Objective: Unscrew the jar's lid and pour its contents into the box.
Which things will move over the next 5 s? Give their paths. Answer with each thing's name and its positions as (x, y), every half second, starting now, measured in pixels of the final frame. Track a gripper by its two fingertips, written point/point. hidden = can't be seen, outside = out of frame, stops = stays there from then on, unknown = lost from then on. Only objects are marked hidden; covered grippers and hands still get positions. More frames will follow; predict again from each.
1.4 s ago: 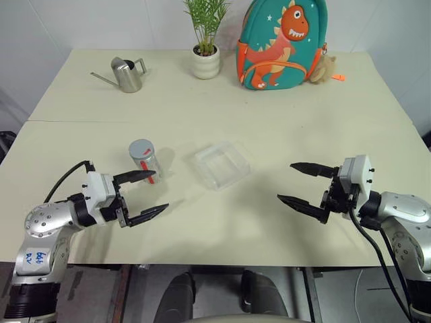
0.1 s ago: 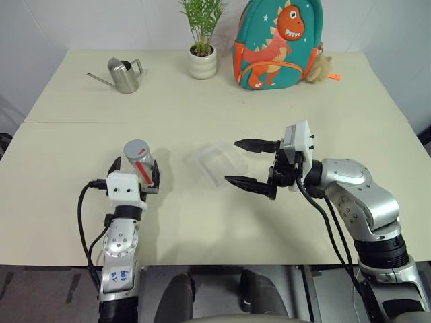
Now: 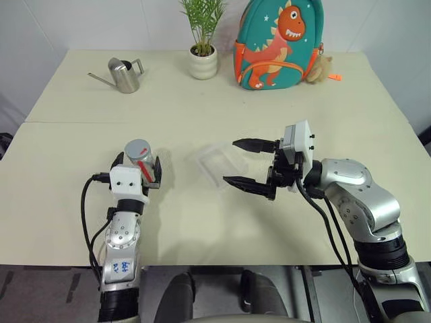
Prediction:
silver jar with red stripe: (143, 165) (151, 157) (158, 149) (169, 146) (177, 149) (183, 153) (188, 158) (192, 162) (190, 159) (186, 154) (182, 149)
grey lid with red arrow: (138, 150) (145, 143) (152, 136) (164, 132) (173, 133) (181, 137) (185, 140) (189, 144) (186, 140) (182, 134) (178, 129)
left gripper: (123, 151)/(158, 156) (135, 146)/(166, 153) (147, 141)/(174, 150) (164, 140)/(185, 152) (174, 143)/(192, 157) (181, 148)/(197, 162) (188, 150)/(201, 168) (196, 152)/(206, 174) (195, 147)/(204, 170) (192, 143)/(201, 163) (189, 139)/(198, 157)
right gripper: (232, 143)/(222, 178) (222, 129)/(211, 165) (213, 115)/(199, 152) (187, 103)/(172, 142) (180, 110)/(163, 144) (175, 116)/(156, 147) (174, 123)/(167, 155) (174, 129)/(177, 162) (172, 124)/(184, 164) (167, 113)/(170, 151) (164, 104)/(160, 140)

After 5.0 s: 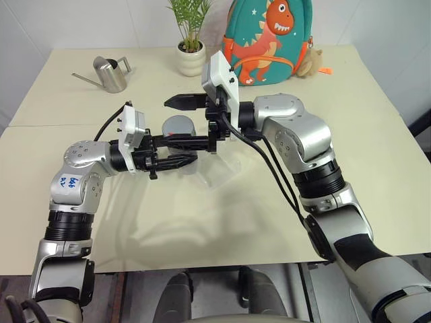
silver jar with red stripe: (182, 149) (183, 151) (184, 152) (184, 153) (183, 153) (182, 153) (182, 153) (182, 153) (181, 155) (175, 147) (174, 139)
grey lid with red arrow: (178, 129) (180, 131) (181, 132) (181, 133) (180, 133) (179, 133) (179, 133) (179, 133) (195, 103) (268, 143) (284, 170)
left gripper: (189, 139)/(198, 157) (189, 140)/(198, 159) (190, 141)/(199, 161) (190, 141)/(198, 161) (189, 141)/(198, 161) (189, 141)/(197, 161) (189, 141)/(197, 162) (189, 141)/(197, 162) (188, 146)/(196, 165) (181, 139)/(190, 158) (181, 132)/(191, 150)
right gripper: (164, 104)/(160, 140) (170, 106)/(165, 142) (176, 108)/(170, 144) (179, 106)/(173, 143) (196, 94)/(191, 130) (214, 81)/(210, 116) (178, 105)/(175, 142) (166, 118)/(165, 146) (180, 90)/(176, 114) (263, 133)/(252, 147) (293, 151)/(273, 166)

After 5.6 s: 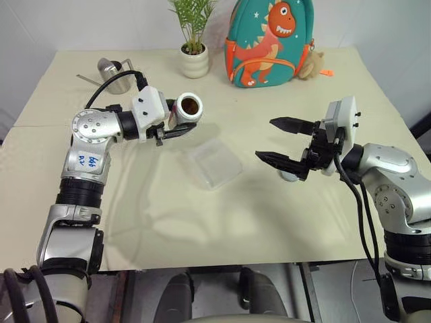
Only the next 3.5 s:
silver jar with red stripe: (185, 113) (203, 89) (215, 111) (211, 108) (114, 73) (73, 142) stops
small brown pellet: hidden hidden (218, 161) (215, 182) stops
left gripper: (182, 101)/(197, 124) (207, 92)/(212, 75) (222, 116)/(228, 110) (219, 109)/(223, 102) (98, 71)/(126, 75) (59, 137)/(86, 135) (74, 156)/(98, 167) (89, 175)/(110, 199)
right gripper: (269, 121)/(255, 153) (266, 130)/(251, 158) (265, 136)/(248, 164) (263, 135)/(246, 161) (263, 137)/(248, 164) (253, 142)/(240, 170) (253, 144)/(243, 173) (254, 146)/(246, 176)

